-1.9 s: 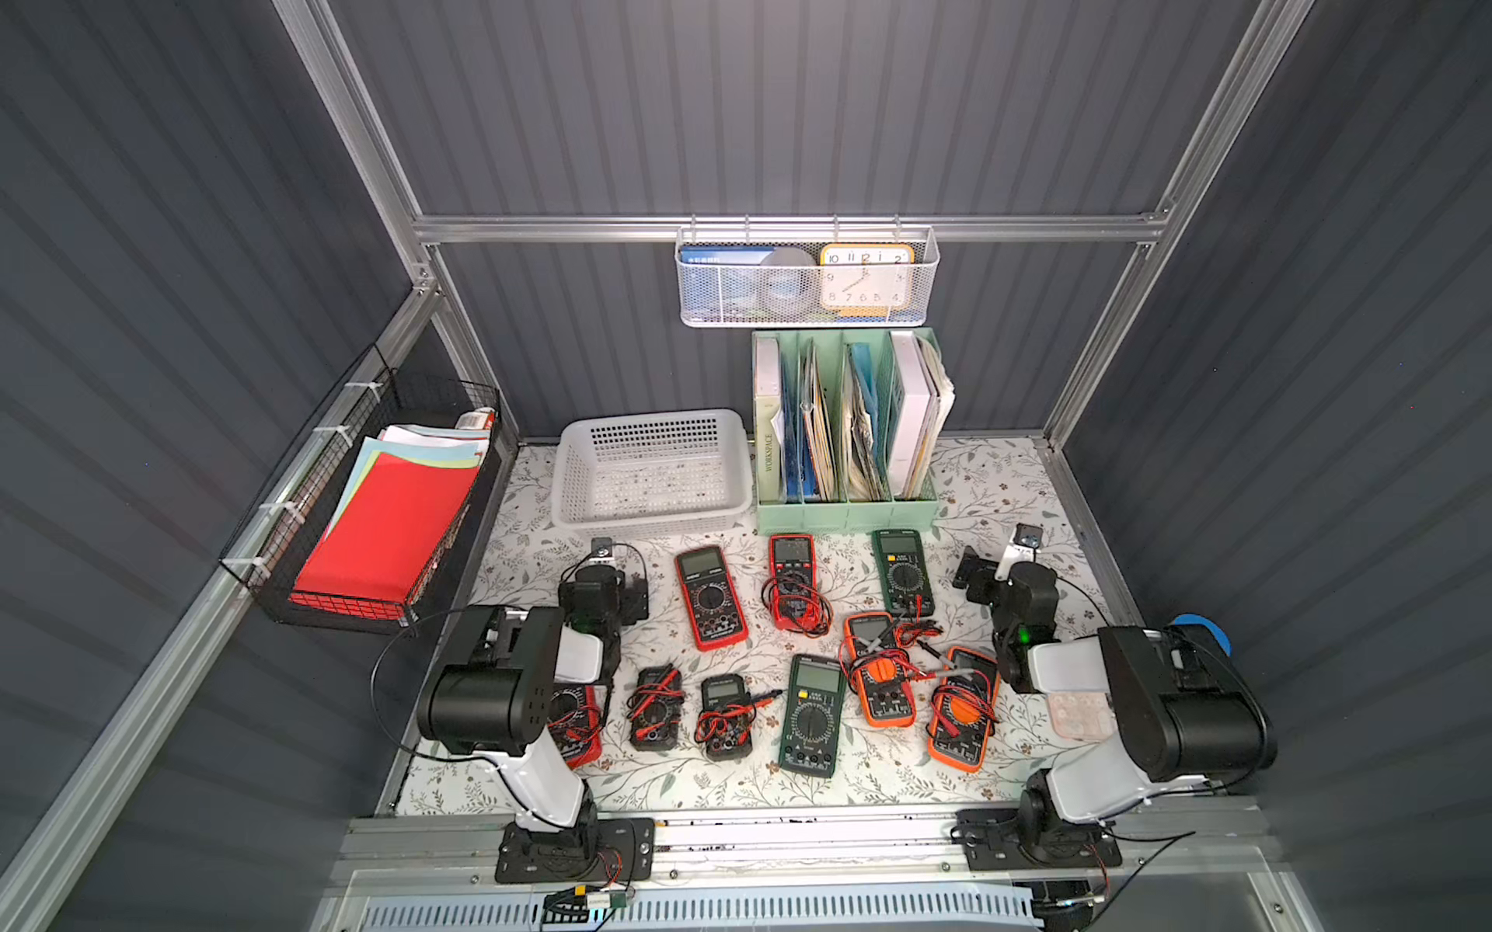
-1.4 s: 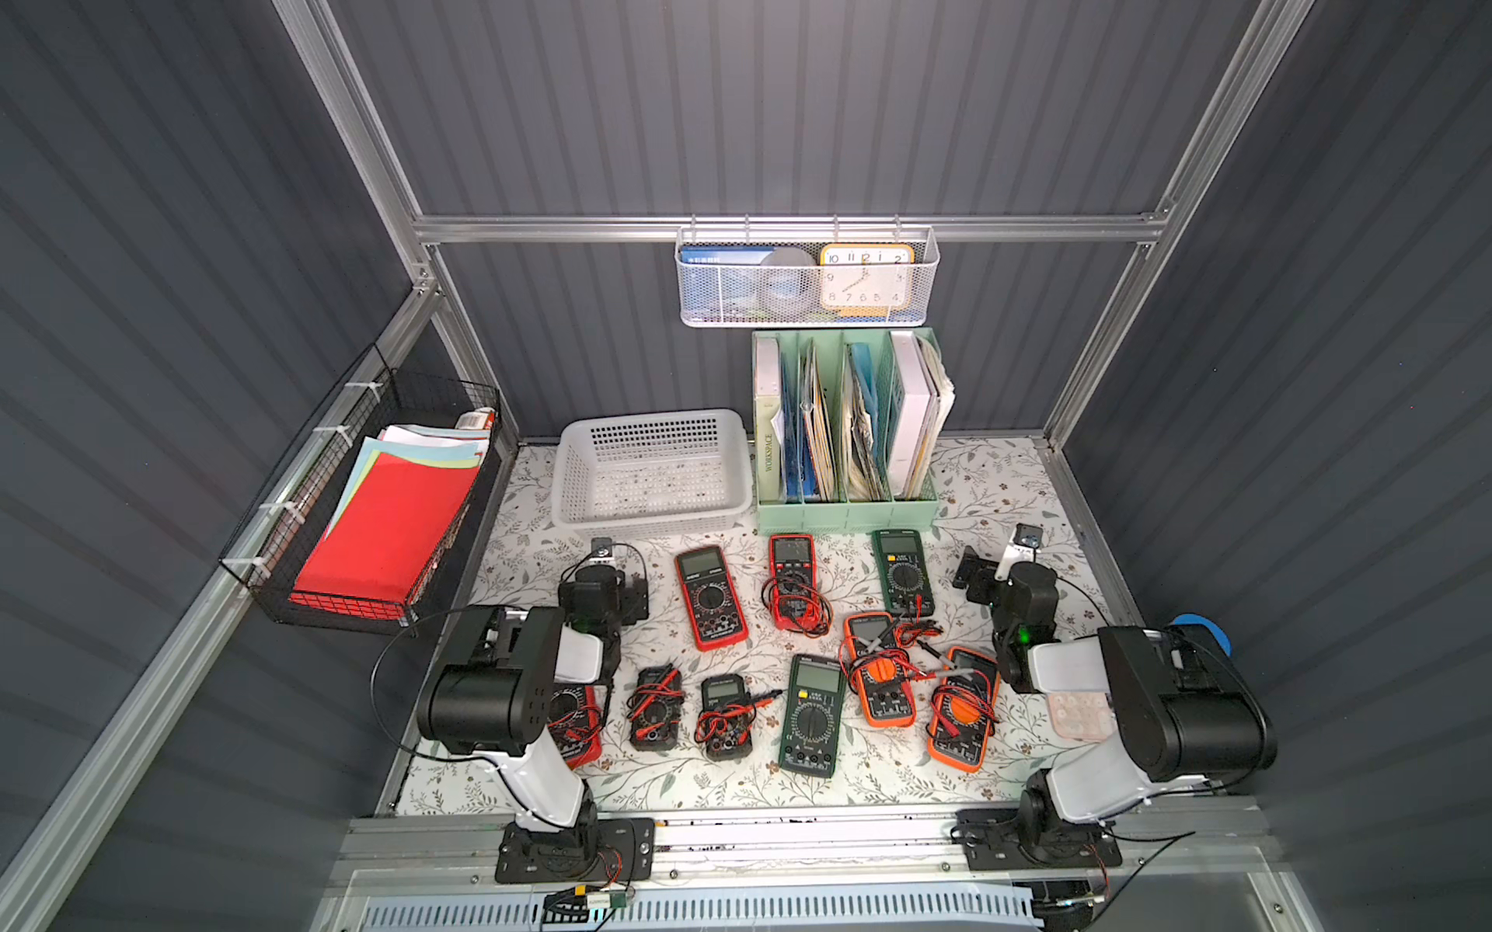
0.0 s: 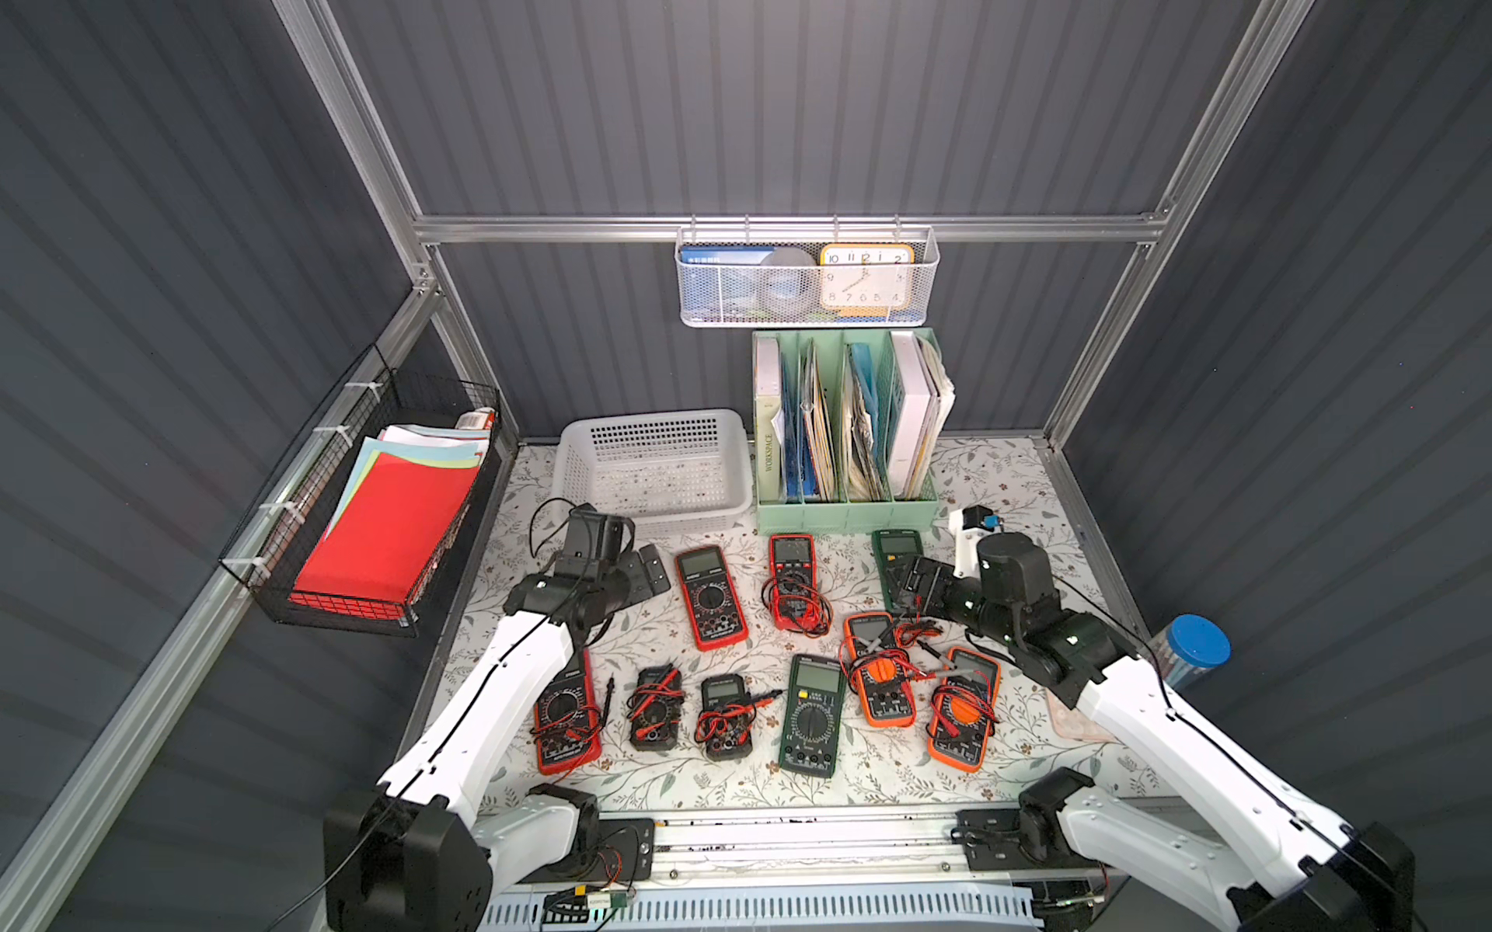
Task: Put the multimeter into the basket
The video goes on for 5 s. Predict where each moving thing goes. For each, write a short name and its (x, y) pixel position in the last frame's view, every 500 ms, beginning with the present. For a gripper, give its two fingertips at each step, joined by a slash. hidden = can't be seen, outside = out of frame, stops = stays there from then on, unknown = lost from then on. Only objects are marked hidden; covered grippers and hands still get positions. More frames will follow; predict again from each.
robot's left gripper: (601, 590)/(657, 567) (626, 509)/(680, 493) (647, 486)/(696, 480) (657, 525)/(705, 519) (663, 531)/(711, 519) (640, 497)/(692, 479) (656, 586)/(713, 568) (685, 641)/(742, 630) stops
robot's right gripper: (884, 566)/(930, 576) (858, 592)/(906, 598) (860, 594)/(909, 600) (865, 593)/(915, 599) (846, 608)/(896, 612) (757, 618)/(812, 606) (799, 613)/(857, 603) (829, 618)/(886, 614) stops

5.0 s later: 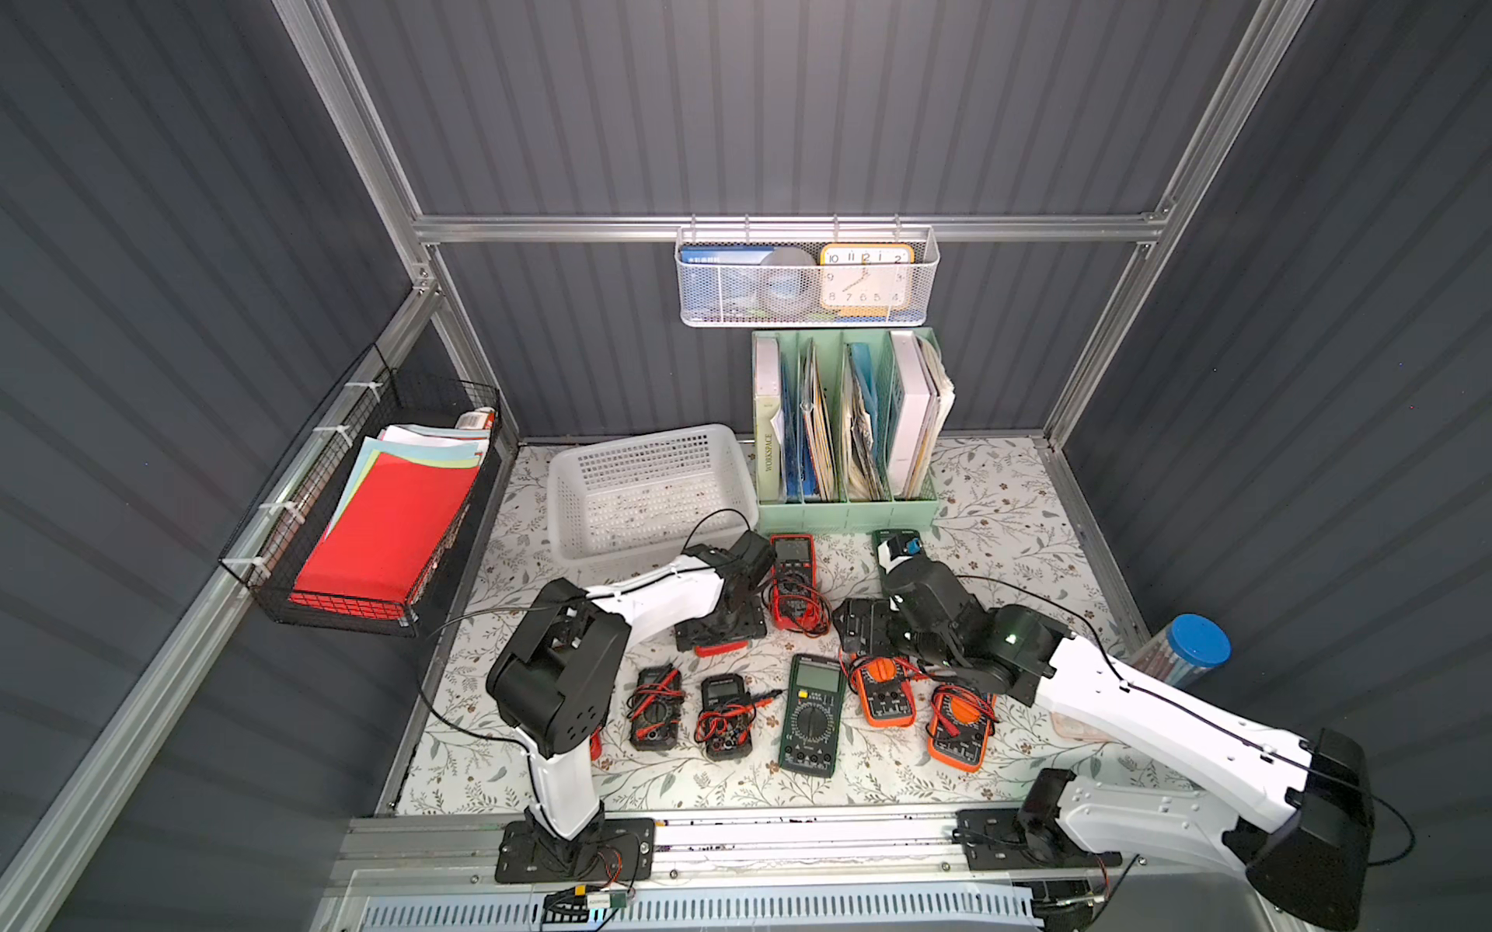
red multimeter without leads: (713, 603) (713, 603) (718, 603) (723, 567) (724, 533) (707, 509) stops
robot's left gripper: (695, 639)/(747, 631) (695, 638)/(747, 630) (697, 638)/(753, 629) (702, 645)/(760, 639) (711, 558)/(772, 552) (684, 513)/(738, 504) (683, 525)/(730, 514) (689, 524)/(736, 516) (687, 524)/(736, 519) (690, 503)/(741, 497) (713, 497)/(772, 494)

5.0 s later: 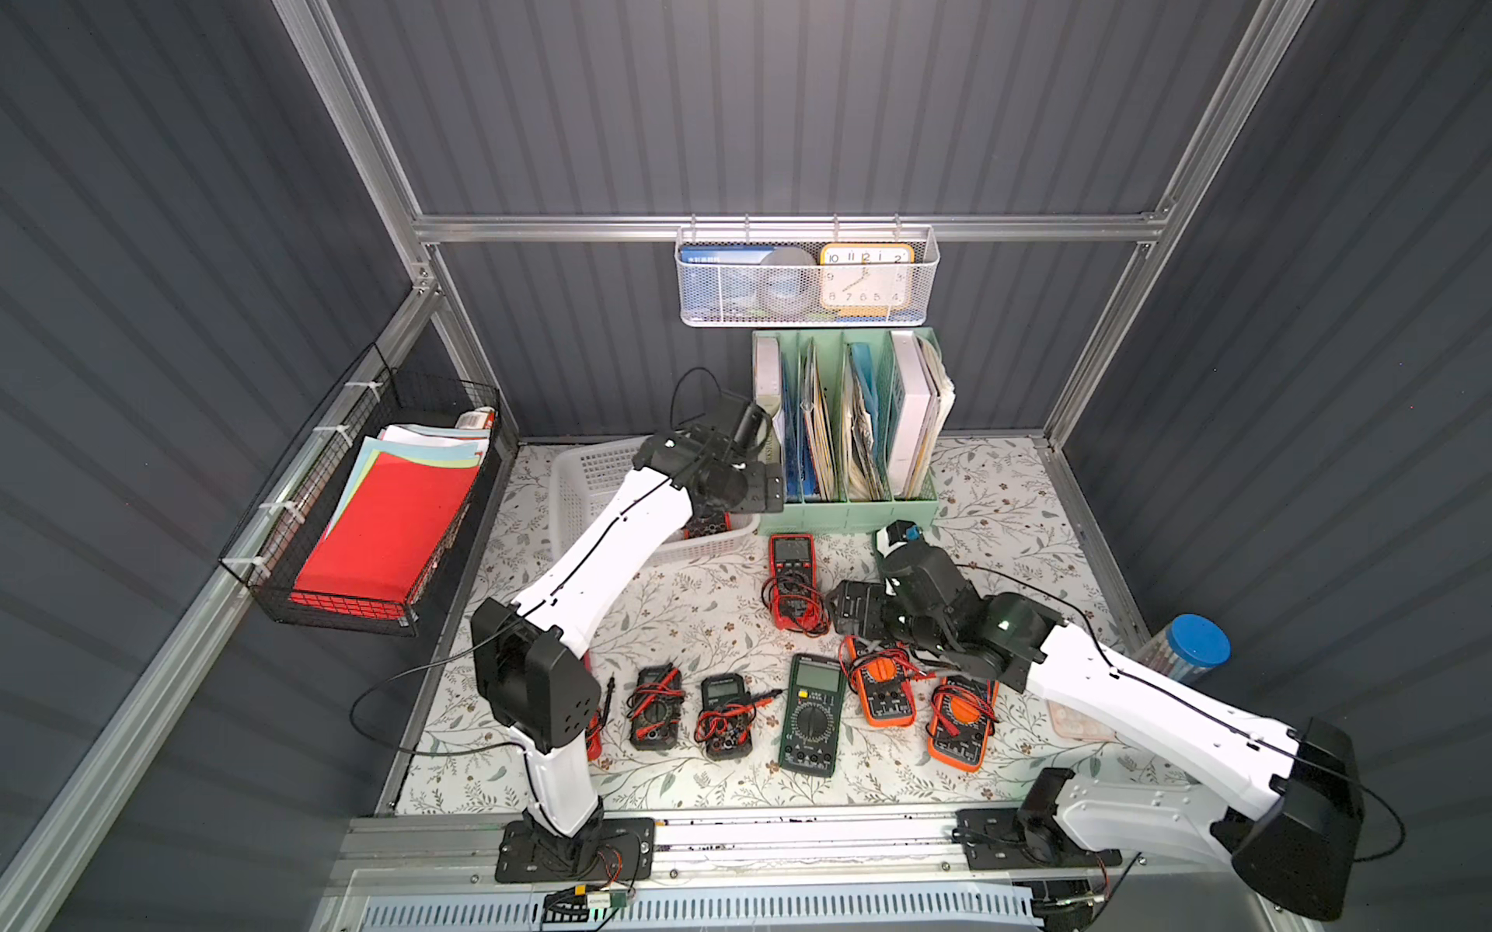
red multimeter wrapped in leads: (795, 582) (795, 582) (795, 582) (796, 584) (796, 590) (795, 569) (713, 492) (691, 496) (669, 500) (657, 507) (655, 510)
robot's left gripper: (713, 497)/(772, 494) (753, 565)/(810, 562) (767, 587)/(821, 584) (770, 595)/(822, 593) (776, 596)/(818, 595) (770, 566)/(817, 564) (687, 494)/(733, 486) (642, 499)/(684, 490) (640, 510)/(681, 502) (642, 525)/(682, 517) (638, 512)/(687, 502)
robot's right gripper: (827, 600)/(882, 601) (860, 614)/(914, 619) (862, 618)/(916, 624) (862, 618)/(916, 624) (863, 617)/(917, 624) (854, 613)/(907, 620) (812, 603)/(864, 606) stops

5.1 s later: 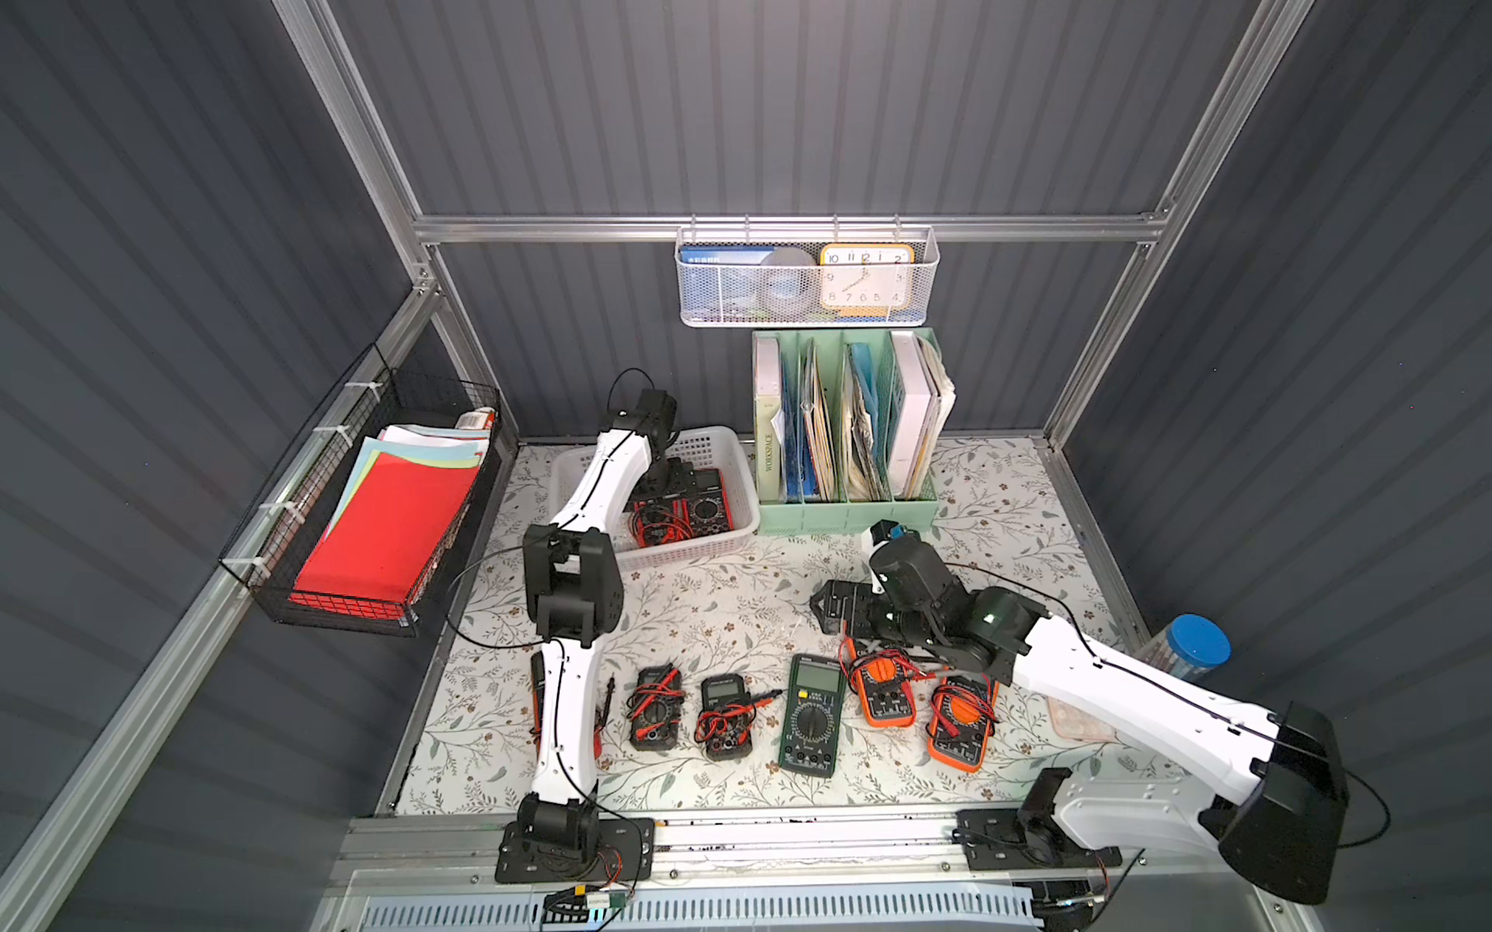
large dark green multimeter: (811, 713) (811, 713) (811, 713) (811, 713) (811, 713) (811, 713) (811, 713) (805, 700) (762, 601) (702, 523) (642, 493)
robot's left gripper: (637, 507)/(687, 497) (637, 463)/(693, 452) (692, 556)/(751, 556) (746, 655)/(807, 665) (785, 700)/(846, 712) (783, 711)/(843, 720) (788, 715)/(840, 722) (784, 710)/(837, 718) (749, 621)/(803, 621) (669, 504)/(721, 500) (611, 487)/(659, 484)
robot's right gripper: (812, 602)/(865, 604) (814, 599)/(867, 602) (837, 599)/(891, 604) (897, 624)/(952, 638) (907, 627)/(961, 646) (909, 626)/(962, 644) (908, 625)/(961, 644) (900, 622)/(952, 639) (862, 618)/(907, 636) (766, 618)/(813, 622) (762, 614)/(810, 615)

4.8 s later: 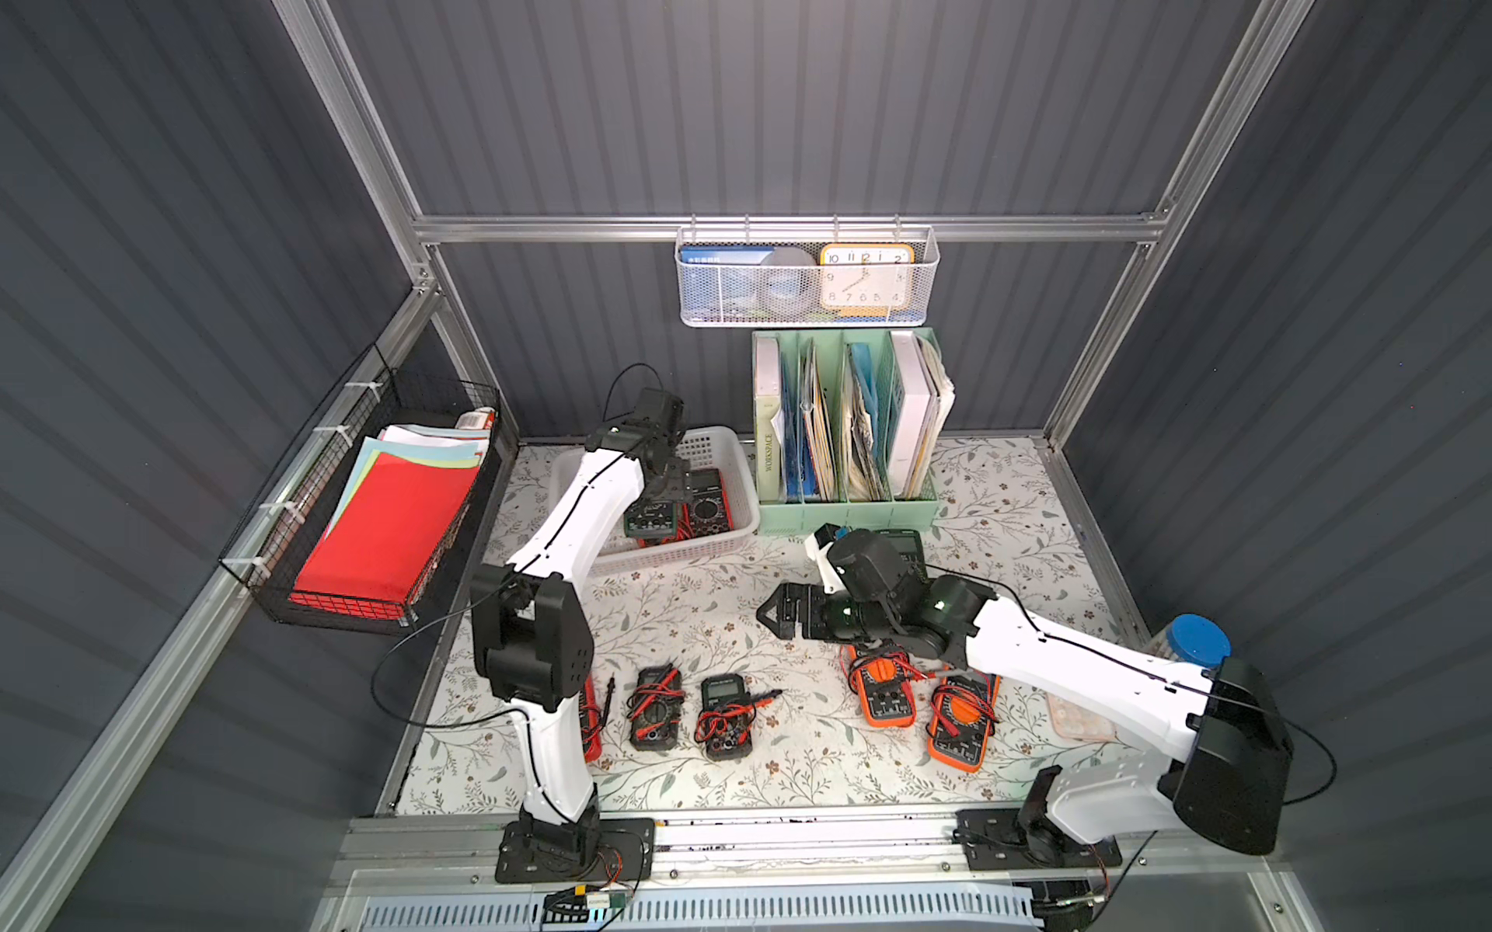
large dark green multimeter: (653, 492) (621, 495) (608, 510) stops
robot's left gripper: (628, 492)/(677, 489) (590, 488)/(636, 485) (588, 508)/(632, 508) (582, 509)/(633, 510) (598, 473)/(651, 469) (674, 503)/(730, 499) (705, 563)/(762, 558) stops
robot's right gripper: (758, 615)/(806, 617) (769, 608)/(817, 609) (781, 606)/(831, 608) (785, 607)/(835, 609) (787, 605)/(837, 608) (843, 576)/(894, 587) (887, 564)/(941, 575) (879, 570)/(932, 578) (877, 588)/(927, 594) (881, 591)/(928, 598) (898, 564)/(948, 574)

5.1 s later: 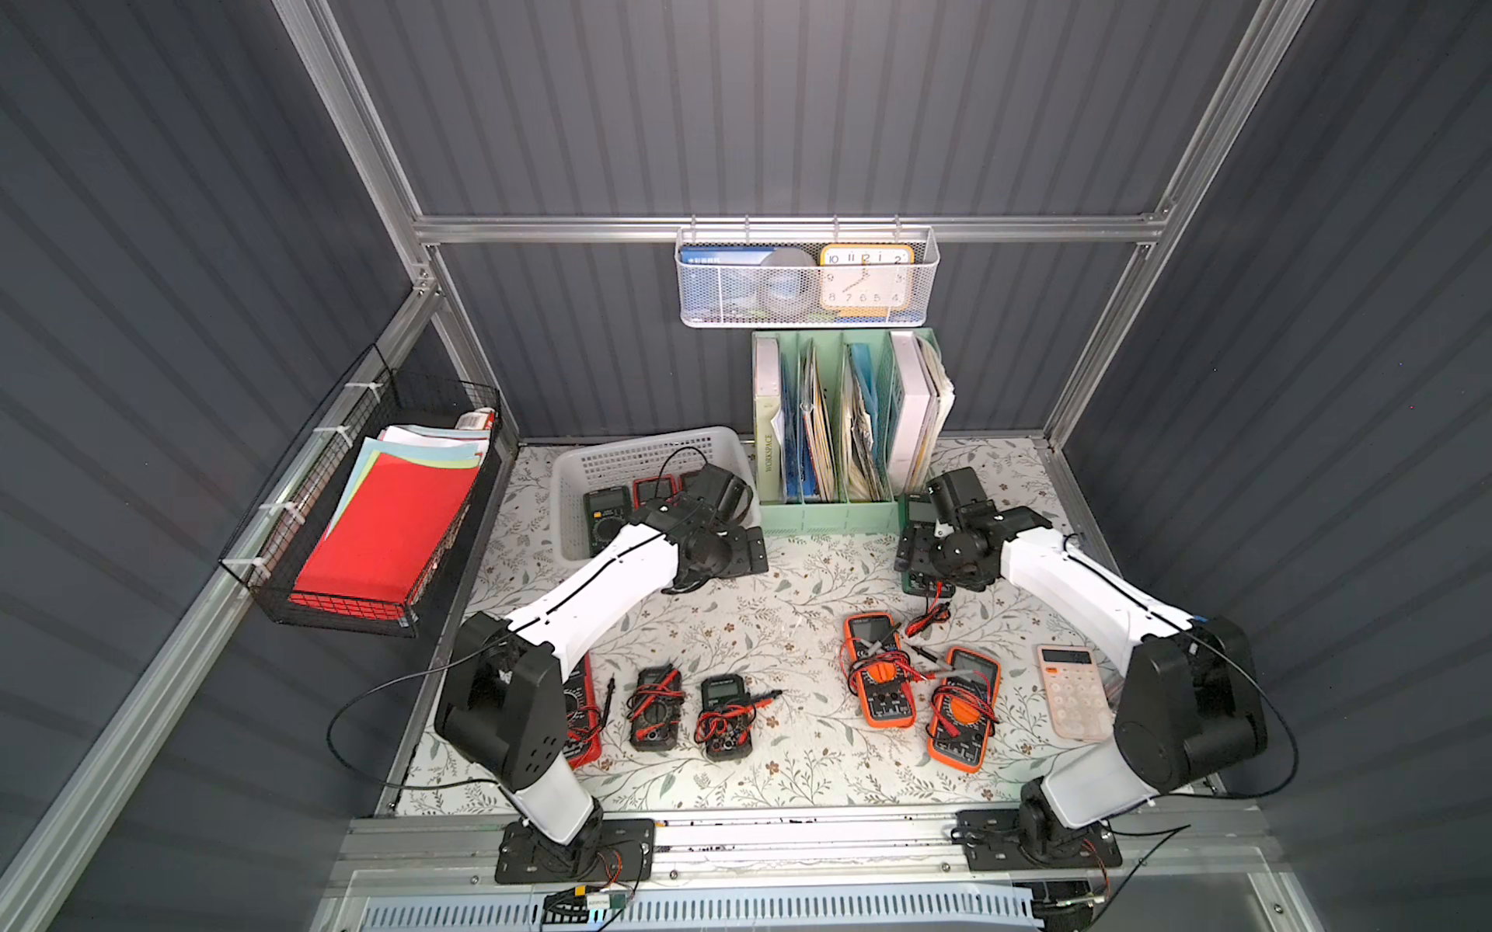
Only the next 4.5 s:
white plastic basket: (653, 499) (653, 499) (653, 499) (653, 499) (659, 505) (663, 522) (666, 533) stops
red multimeter without leads: (702, 503) (702, 503) (702, 503) (702, 505) (708, 514) (714, 534) (717, 545) stops
red multimeter wrapped in leads: (655, 510) (655, 510) (658, 510) (660, 512) (664, 521) (668, 541) stops
large dark green multimeter: (611, 520) (611, 520) (611, 520) (612, 520) (617, 527) (619, 547) (619, 559) stops
green multimeter with leads: (928, 548) (830, 506) (750, 479) (700, 478) (701, 497) (704, 525) (711, 532) stops
robot's left gripper: (704, 569)/(759, 558) (640, 532)/(692, 508) (594, 520)/(642, 489) (590, 527)/(637, 494) (591, 530)/(638, 497) (591, 533)/(638, 500) (592, 537)/(639, 504) (592, 537)/(639, 505) (592, 524)/(639, 493) (625, 534)/(678, 509)
robot's right gripper: (899, 559)/(949, 569) (808, 528)/(858, 528) (700, 491)/(747, 486) (684, 496)/(728, 491) (684, 512)/(728, 505) (690, 548)/(735, 539) (692, 530)/(739, 527) (697, 543)/(743, 542) (689, 533)/(740, 532) (700, 488)/(757, 488)

